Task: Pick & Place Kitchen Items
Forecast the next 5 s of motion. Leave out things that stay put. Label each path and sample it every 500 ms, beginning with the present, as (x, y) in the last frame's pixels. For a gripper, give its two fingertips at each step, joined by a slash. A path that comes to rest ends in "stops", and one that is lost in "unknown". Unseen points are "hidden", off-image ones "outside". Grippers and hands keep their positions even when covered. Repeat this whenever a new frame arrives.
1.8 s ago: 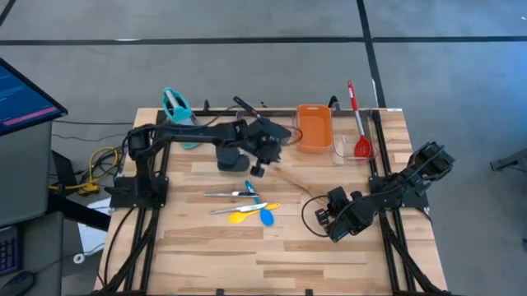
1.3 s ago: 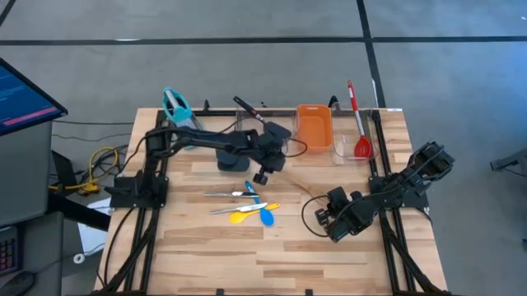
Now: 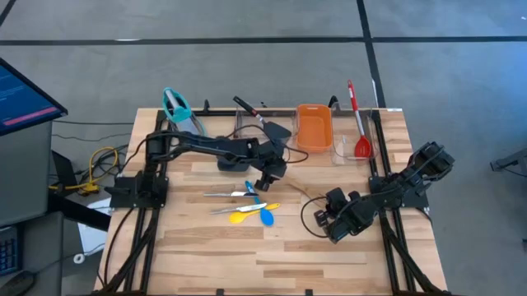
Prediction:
wooden slotted spoon: (301, 186) (301, 186) (301, 186) (301, 186) (301, 186) (301, 179) (302, 163) (293, 152) (286, 146) stops
robot's left gripper: (282, 171)/(279, 179) (281, 174)/(277, 183) (281, 175)/(279, 180) (280, 176)/(279, 179) (280, 177)/(280, 179) (281, 170)/(280, 173) (287, 159)/(286, 162) (276, 145)/(276, 148) (258, 146)/(258, 148) stops
robot's right gripper: (328, 204)/(328, 204) (328, 204)/(328, 204) (328, 204)/(328, 204) (328, 204)/(328, 204) (328, 204)/(328, 204) (325, 206)/(326, 205) (331, 201)/(332, 200) (322, 201)/(322, 201) (315, 185)/(315, 185) (308, 169)/(311, 168) (295, 165)/(304, 162)

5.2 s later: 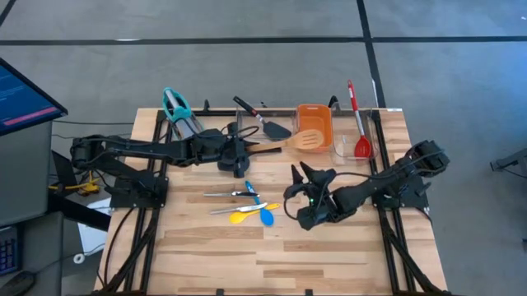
robot's left gripper: (260, 145)/(260, 148) (260, 145)/(260, 148) (260, 145)/(260, 148) (260, 145)/(260, 148) (260, 144)/(260, 147) (259, 144)/(260, 147) (259, 145)/(260, 148) (259, 145)/(260, 148) (259, 144)/(260, 147) (259, 141)/(260, 149) (256, 132)/(260, 146)
robot's right gripper: (292, 165)/(300, 162) (281, 195)/(284, 191) (281, 187)/(282, 184) (280, 157)/(283, 154) (271, 149)/(278, 141) (275, 134)/(278, 132) (275, 133)/(281, 128) (277, 126)/(284, 121) stops

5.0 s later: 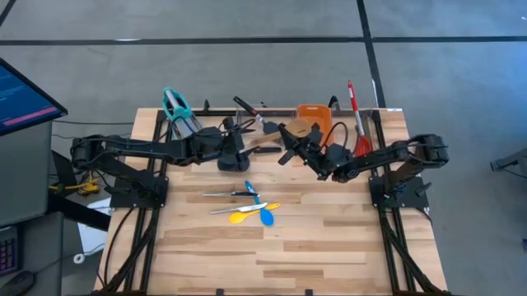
wooden slotted spoon: (279, 136) (322, 118) (359, 116) (360, 120) (353, 125) (346, 123) (341, 124) stops
robot's left gripper: (256, 132)/(260, 146) (254, 137)/(257, 148) (254, 137)/(257, 148) (254, 138)/(257, 148) (254, 138)/(257, 148) (254, 138)/(257, 148) (253, 139)/(256, 149) (238, 141)/(240, 146) (223, 165)/(223, 166) (219, 188)/(219, 188) (226, 192)/(226, 195)
robot's right gripper: (279, 125)/(280, 124) (320, 108)/(321, 108) (354, 105)/(355, 105) (358, 113)/(359, 113) (350, 120)/(351, 120) (347, 117)/(354, 119) (338, 114)/(343, 113) (334, 132)/(335, 131) (310, 160)/(310, 159) (297, 187)/(297, 187) (294, 193)/(294, 193)

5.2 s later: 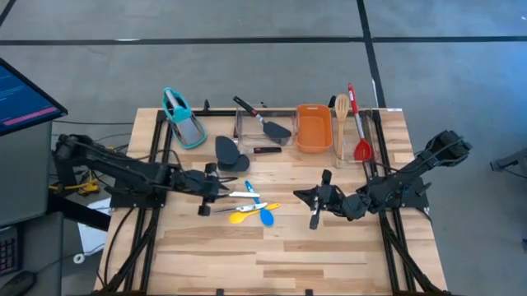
silver table knife: (231, 194) (231, 194) (231, 194) (231, 194) (231, 194) (231, 192) (231, 192) (232, 191) (233, 185) (235, 173) (238, 167)
robot's left gripper: (229, 191)/(228, 196) (233, 187)/(232, 200) (237, 189)/(236, 201) (238, 186)/(238, 196) (238, 186)/(237, 195) (238, 190)/(237, 196) (240, 192)/(239, 194) (239, 191)/(239, 194) (243, 183)/(243, 185) (247, 171)/(247, 173) (253, 163)/(253, 165)
robot's right gripper: (294, 193)/(294, 192) (294, 192)/(294, 192) (294, 192)/(294, 192) (294, 192)/(294, 192) (294, 192)/(294, 192) (294, 192)/(294, 192) (294, 192)/(294, 192) (294, 192)/(294, 192) (294, 192)/(294, 192) (294, 188)/(294, 188) (286, 176)/(286, 176)

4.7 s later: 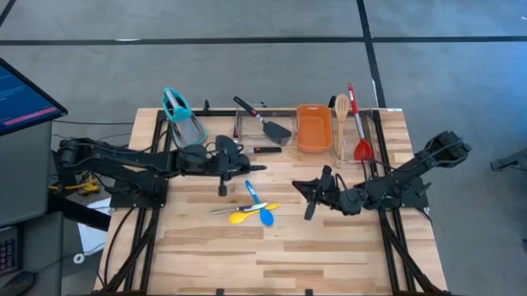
silver table knife: (236, 170) (239, 165) (240, 163) (240, 162) (240, 162) (254, 154) (291, 133) (312, 126) (321, 122) (315, 125) (308, 127)
robot's left gripper: (250, 167)/(250, 170) (253, 162)/(253, 165) (253, 159)/(253, 162) (253, 160)/(253, 162) (252, 158)/(252, 159) (252, 158)/(252, 158) (252, 159)/(252, 159) (252, 159)/(252, 160) stops
robot's right gripper: (292, 182)/(292, 182) (280, 171)/(280, 171) (256, 168)/(261, 161) (251, 159)/(255, 153) (253, 156)/(253, 156) (257, 146)/(257, 146) (299, 108)/(299, 108) (316, 102)/(316, 102) (312, 102)/(312, 102) (306, 109)/(306, 109) (307, 104)/(313, 100)

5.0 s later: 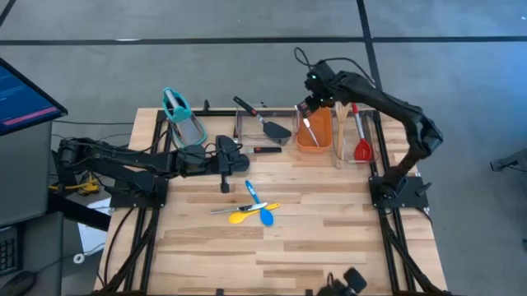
dark spatula with black handle: (243, 151) (243, 151) (243, 151) (243, 151) (243, 151) (243, 151) (243, 151) (243, 151) (244, 153) (244, 153) (241, 167)
robot's left gripper: (249, 162)/(249, 163) (249, 163)/(249, 163) (245, 167)/(246, 168) (232, 155)/(232, 155) (215, 145)/(215, 145) (213, 145)/(213, 146) (212, 150)/(218, 151) (219, 151)/(227, 151) (226, 151)/(229, 151) (230, 154)/(230, 154) (227, 150)/(227, 150)
robot's right gripper: (307, 104)/(313, 100) (312, 114)/(312, 114) (314, 144)/(315, 144) (312, 162)/(312, 162) (314, 168)/(314, 168) (313, 173)/(313, 173) stops

